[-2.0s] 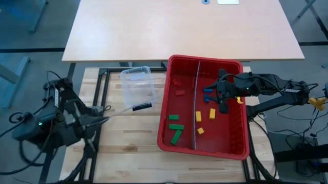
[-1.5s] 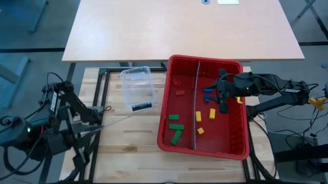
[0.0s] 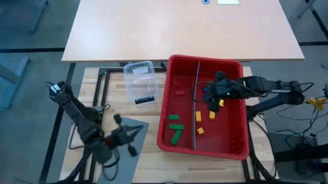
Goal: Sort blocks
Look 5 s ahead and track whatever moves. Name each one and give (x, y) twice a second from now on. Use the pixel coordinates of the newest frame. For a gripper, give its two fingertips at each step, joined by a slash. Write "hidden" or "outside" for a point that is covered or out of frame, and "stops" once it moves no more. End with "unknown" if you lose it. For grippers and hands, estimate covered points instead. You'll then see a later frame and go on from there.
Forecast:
long gray slotted divider: (195, 105) (195, 105) (195, 105) (195, 105) (195, 105) (195, 105) (195, 105) (195, 105) (195, 105) (194, 97) (191, 83)
robot's left gripper: (143, 126)/(143, 126) (147, 112)/(151, 121) (147, 111)/(152, 121) (147, 111)/(151, 120) (147, 101)/(151, 109) (149, 89)/(153, 97) (143, 81)/(146, 88) (132, 86)/(135, 93) (133, 82)/(137, 88) stops
robot's right gripper: (202, 96)/(204, 89) (197, 94)/(199, 88) (196, 93)/(198, 87) (201, 94)/(200, 87) (198, 95)/(197, 88) (195, 88)/(196, 81) (191, 88)/(195, 85) (192, 88)/(197, 86) (191, 90)/(196, 89) (193, 92)/(194, 92) (195, 86)/(195, 86)

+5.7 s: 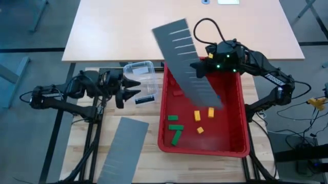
long gray slotted divider: (187, 63) (179, 64) (172, 65) (170, 65) (169, 65) (168, 67) (167, 63) (165, 70) (150, 72) (135, 74) (112, 99)
robot's left gripper: (140, 84)/(141, 90) (146, 80)/(143, 84) (153, 79)/(149, 82) (157, 79)/(154, 82) (153, 78)/(152, 82) (154, 76)/(152, 80) (154, 80)/(152, 85) (152, 79)/(150, 83) (149, 82)/(149, 82) (126, 83)/(126, 83) (111, 90)/(111, 90)
robot's right gripper: (192, 66)/(192, 66) (193, 60)/(193, 60) (183, 63)/(183, 63) (179, 64)/(179, 64) (181, 61)/(181, 61) (175, 63)/(175, 63) (178, 60)/(178, 60) (171, 64)/(171, 64) (171, 64)/(171, 64) (176, 57)/(177, 54) (179, 51)/(181, 49)

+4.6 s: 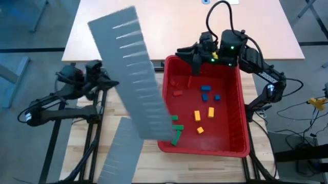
long gray slotted divider: (132, 75) (108, 105) (112, 114) (110, 123) (111, 127) (111, 127) (111, 126) (112, 127) (115, 131) (117, 130) (113, 121)
robot's left gripper: (120, 82)/(120, 82) (107, 91)/(107, 91) (105, 85)/(105, 85) (108, 100)/(108, 100) (105, 108)/(105, 109) (104, 114)/(106, 117) (106, 112)/(107, 114) (105, 108)/(107, 113) (108, 116)/(109, 118) (113, 119)/(113, 119) (113, 110)/(113, 110)

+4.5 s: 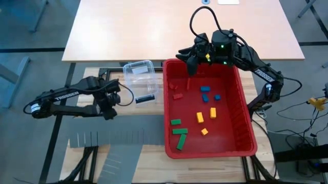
long gray slotted divider: (117, 130) (113, 121) (118, 115) (120, 113) (120, 113) (120, 114) (120, 114) (120, 115) (120, 117) (120, 114) (124, 120)
robot's left gripper: (113, 119)/(113, 119) (113, 110)/(113, 110) (111, 99)/(111, 99) (113, 97)/(113, 97) (108, 107)/(110, 109) (107, 103)/(110, 108) (106, 103)/(109, 108) (104, 111)/(107, 115) (107, 119)/(107, 119) (110, 110)/(110, 110) (118, 109)/(118, 109)
robot's right gripper: (179, 56)/(181, 52) (179, 56)/(181, 52) (177, 60)/(178, 57) (175, 64)/(176, 60) (175, 65)/(177, 60) (175, 65)/(176, 60) (175, 64)/(177, 60) (175, 64)/(177, 60) (175, 64)/(177, 60) (174, 66)/(176, 61) (170, 68)/(172, 63)

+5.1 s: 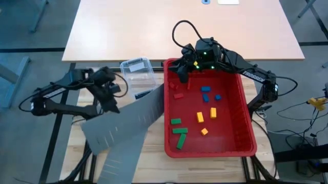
long gray slotted divider: (125, 121) (128, 122) (132, 121) (132, 121) (133, 122) (134, 123) (132, 122) (135, 124) (132, 123) (132, 126) (133, 130)
clear plastic box: (139, 78) (138, 78) (137, 78) (137, 78) (137, 78) (137, 78) (137, 78) (137, 78) (136, 78) (132, 78) (128, 78)
robot's left gripper: (119, 112)/(119, 112) (120, 117)/(120, 117) (119, 117)/(120, 120) (118, 106)/(121, 110) (125, 116)/(125, 116) (129, 117)/(129, 117) (127, 111)/(127, 111) (133, 117)/(133, 117) (137, 121)/(137, 121) (129, 111)/(129, 111) (132, 119)/(132, 119)
robot's right gripper: (170, 68)/(172, 63) (169, 66)/(172, 62) (169, 65)/(171, 61) (168, 64)/(171, 60) (169, 64)/(170, 60) (169, 63)/(170, 60) stops

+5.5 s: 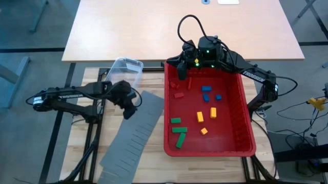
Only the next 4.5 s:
clear plastic box: (124, 78) (124, 78) (124, 78) (125, 77) (128, 86) (130, 96) (135, 104) (139, 111) (135, 113) (133, 113)
robot's left gripper: (137, 111)/(137, 111) (125, 92)/(127, 94) (127, 89)/(133, 95) (129, 93)/(130, 94) (122, 92)/(122, 92) (125, 108)/(125, 109) (125, 125)/(125, 125) (125, 130)/(125, 130) (118, 129)/(118, 136) (119, 124)/(119, 131)

